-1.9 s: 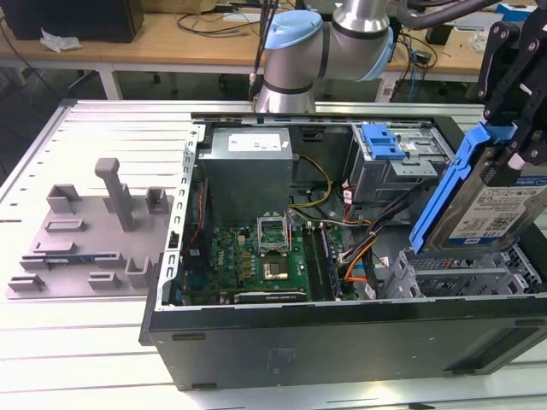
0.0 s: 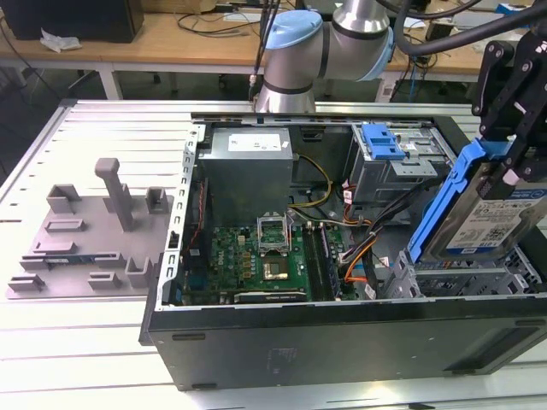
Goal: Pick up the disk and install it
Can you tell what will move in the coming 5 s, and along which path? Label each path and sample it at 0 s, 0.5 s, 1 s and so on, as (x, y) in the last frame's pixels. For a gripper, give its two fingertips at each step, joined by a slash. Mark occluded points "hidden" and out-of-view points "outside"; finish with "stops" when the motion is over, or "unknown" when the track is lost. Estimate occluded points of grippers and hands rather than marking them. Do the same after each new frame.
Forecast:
hard disk in blue caddy: (485, 206) (484, 208) (482, 210) (480, 214) (479, 217) (478, 220) (476, 222) (474, 225) (472, 229) (470, 233) (464, 241)
gripper: (474, 174)/(488, 196) (473, 175)/(487, 197) (472, 178)/(486, 200) (470, 181)/(484, 204) (468, 185)/(482, 207) (467, 188)/(481, 210) (466, 191)/(480, 213) (466, 194)/(479, 216) (464, 199)/(477, 221) (464, 204)/(477, 226) (463, 204)/(479, 232)

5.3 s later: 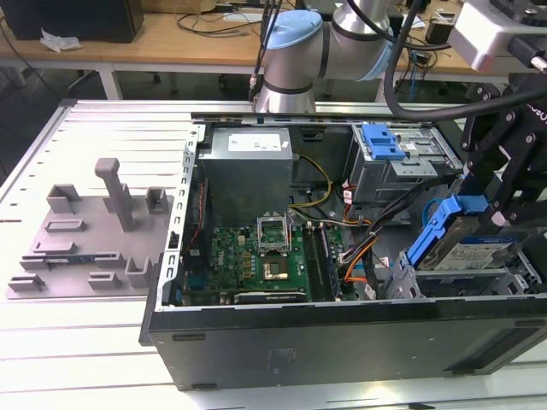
hard disk in blue caddy: (461, 247) (446, 269) (437, 283) stops
gripper: (463, 205)/(479, 234) (462, 205)/(478, 234) (460, 199)/(483, 239) (460, 199)/(483, 240) (460, 199)/(483, 240) (460, 199)/(483, 240) (460, 199)/(483, 240) (457, 195)/(479, 234) (444, 175)/(465, 208) (445, 170)/(466, 200) (464, 168)/(486, 196)

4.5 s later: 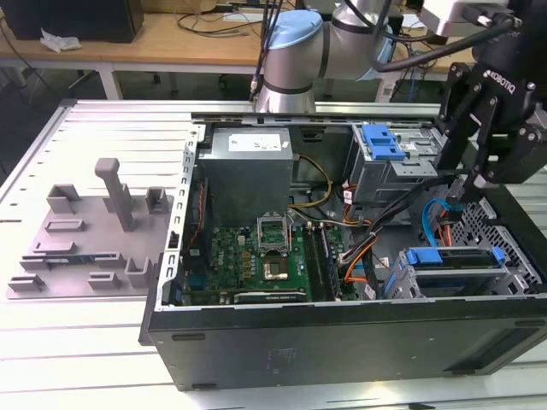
gripper: (445, 170)/(466, 200) (464, 168)/(486, 196) (470, 167)/(494, 193) (472, 169)/(498, 191) (476, 176)/(494, 190) (477, 177)/(494, 191) (474, 179)/(489, 192) (470, 181)/(482, 195) (473, 178)/(484, 192) stops

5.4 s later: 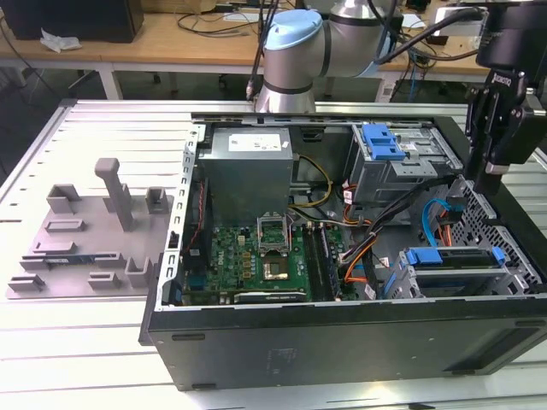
gripper: (474, 180)/(484, 193) (467, 178)/(476, 189) (462, 180)/(470, 191) (457, 184)/(464, 195) (456, 189)/(464, 199) (452, 189)/(459, 199) (453, 192)/(461, 201) (453, 195)/(460, 204) (452, 195)/(460, 204) (455, 200)/(456, 202) (455, 200)/(456, 202)

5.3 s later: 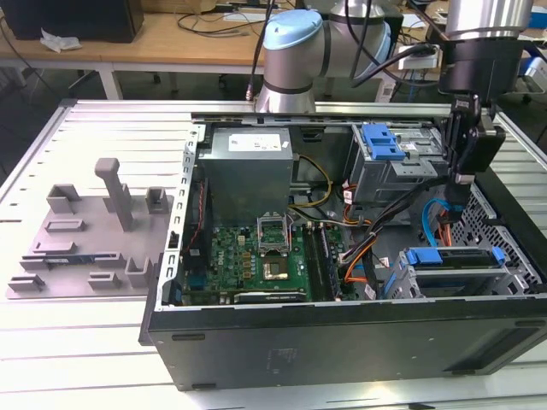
black power connector with orange wires: (456, 202) (457, 203) (458, 203) (459, 204) (460, 205) (461, 206) (462, 207) (468, 208) (472, 211) (474, 216) (476, 222)
gripper: (456, 200)/(457, 202) (458, 200)/(460, 201) (458, 196)/(459, 198) (460, 198)/(461, 200) (461, 204)/(463, 206) (460, 201)/(461, 204) (462, 202)/(464, 204) (468, 203)/(470, 206) (472, 206)/(474, 209) (473, 211)/(475, 215) (473, 215)/(475, 219)

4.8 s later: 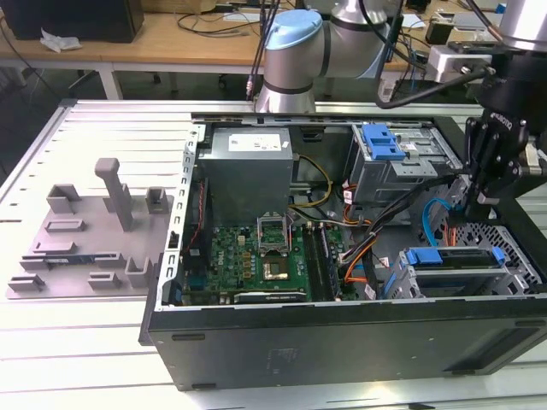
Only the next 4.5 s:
black power connector with orange wires: (475, 220) (478, 226) (480, 233) (481, 237) (480, 238) stops
gripper: (473, 214)/(475, 217) (476, 221)/(478, 225) (480, 228)/(482, 232) (481, 231)/(483, 235) (480, 231)/(482, 236) (480, 232)/(483, 236) stops

